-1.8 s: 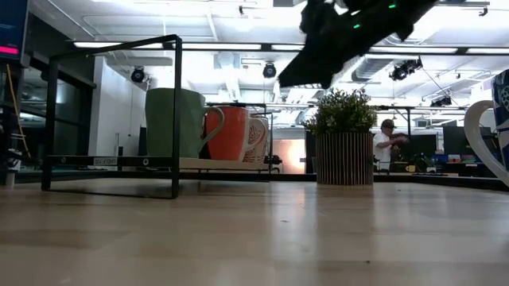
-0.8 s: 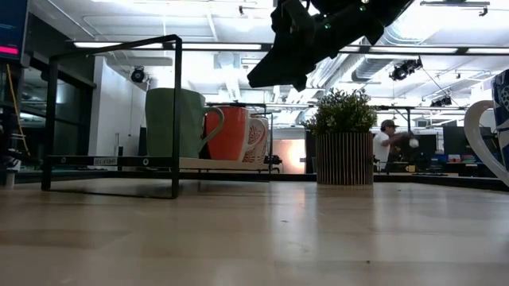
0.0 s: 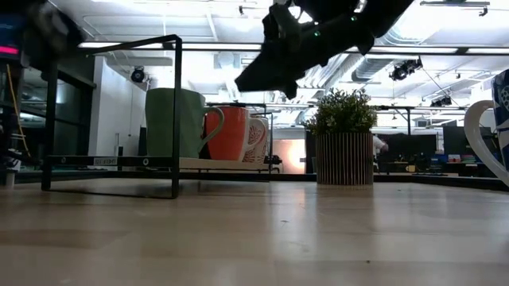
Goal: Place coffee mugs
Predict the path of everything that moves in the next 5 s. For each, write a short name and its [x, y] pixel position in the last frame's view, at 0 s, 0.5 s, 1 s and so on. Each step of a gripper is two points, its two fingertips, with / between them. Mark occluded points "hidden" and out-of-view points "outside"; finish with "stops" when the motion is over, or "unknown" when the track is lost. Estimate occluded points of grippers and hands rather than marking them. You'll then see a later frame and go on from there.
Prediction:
green mug: [179, 123] [179, 123] [179, 123] [179, 123] [179, 123] [177, 123] [175, 124] [174, 124] [173, 124] [172, 123] [166, 124]
robot's right gripper: [235, 82]/[236, 87] [207, 82]/[209, 87] [207, 94]/[209, 99] [206, 98]/[209, 102] [205, 96]/[207, 100] [203, 99]/[203, 100] [198, 105]/[198, 106] [198, 104]/[198, 104] [193, 99]/[193, 99] [190, 106]/[190, 106] [186, 112]/[186, 112]

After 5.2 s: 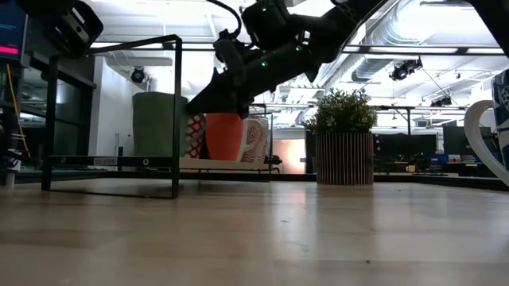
robot's right gripper: [187, 111]/[187, 111] [185, 108]/[185, 108] [181, 103]/[181, 103] [181, 99]/[181, 99] [178, 97]/[178, 97] [184, 66]/[184, 66] [271, 26]/[271, 26] [343, 34]/[343, 34] [408, 55]/[408, 55] [499, 37]/[499, 37] outside

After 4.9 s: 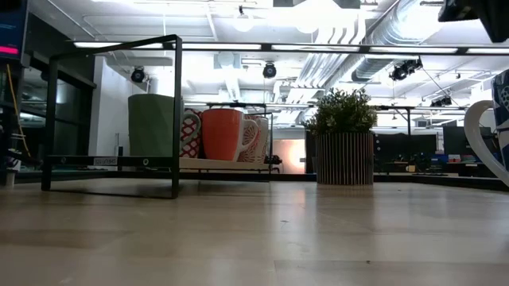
yellow patterned mug: hidden hidden hidden hidden hidden hidden [482, 140] [418, 124] [355, 108] [285, 63] [249, 98]
robot's right gripper: outside outside outside outside outside outside [507, 145]/[507, 144] [455, 146]/[455, 146] [354, 105]/[354, 105] [287, 70]/[287, 70] [250, 100]/[250, 100]

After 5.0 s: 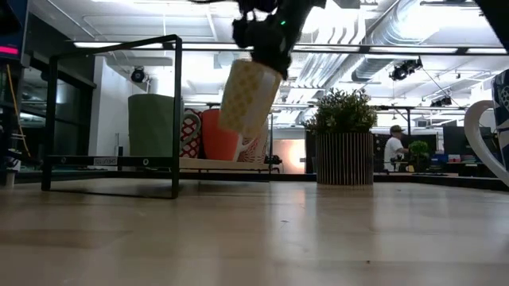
yellow patterned mug: [249, 98] [231, 109] [224, 121] [224, 123] [223, 124] [218, 126] stops
robot's left gripper: outside outside outside outside outside outside outside outside outside outside [19, 11]/[19, 10]
robot's right gripper: [250, 100]/[250, 100] [232, 107]/[232, 107] [226, 116]/[226, 116] [227, 120]/[227, 120] [225, 119]/[226, 119] [220, 115]/[223, 117] [213, 97]/[217, 99] [236, 69]/[238, 74] [338, 65]/[334, 70] [492, 29]/[480, 42] outside/[496, 48]

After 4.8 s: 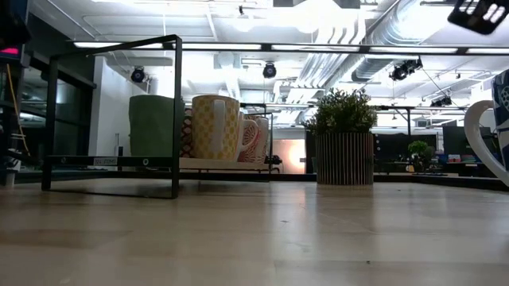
white mug with blue leaves: [506, 133] [506, 133] [497, 131] [486, 128] [406, 93] [281, 37] [234, 51] [211, 77] [196, 98] [189, 107] [187, 109]
robot's left gripper: [5, 13]/[4, 12] [30, 13]/[30, 12] [29, 13]/[28, 12] [29, 12]/[28, 11] [28, 8]/[28, 7] [22, 8]/[22, 7] stops
robot's right gripper: outside outside outside outside [343, 49]/[343, 49] [262, 30]/[262, 30] [223, 58]/[223, 58] [200, 86]/[200, 86] [185, 95]/[185, 95] [185, 104]/[185, 104] [182, 103]/[182, 103]

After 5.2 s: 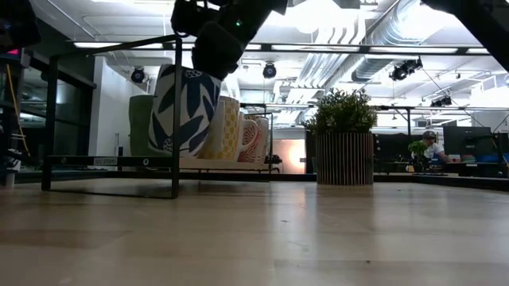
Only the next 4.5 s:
white mug with blue leaves: [185, 110] [189, 114] [184, 114] [175, 113] [166, 111] [162, 111] [155, 111] [146, 112] [138, 112] [128, 113]
robot's right gripper: [183, 104]/[183, 104] [175, 96]/[176, 97] [200, 51]/[201, 54] [239, 108]/[237, 111] [202, 103]/[203, 106] [194, 100]/[195, 103] [196, 122]/[196, 124] [176, 110]/[177, 113] [170, 121]/[172, 123] [158, 118]/[159, 120]

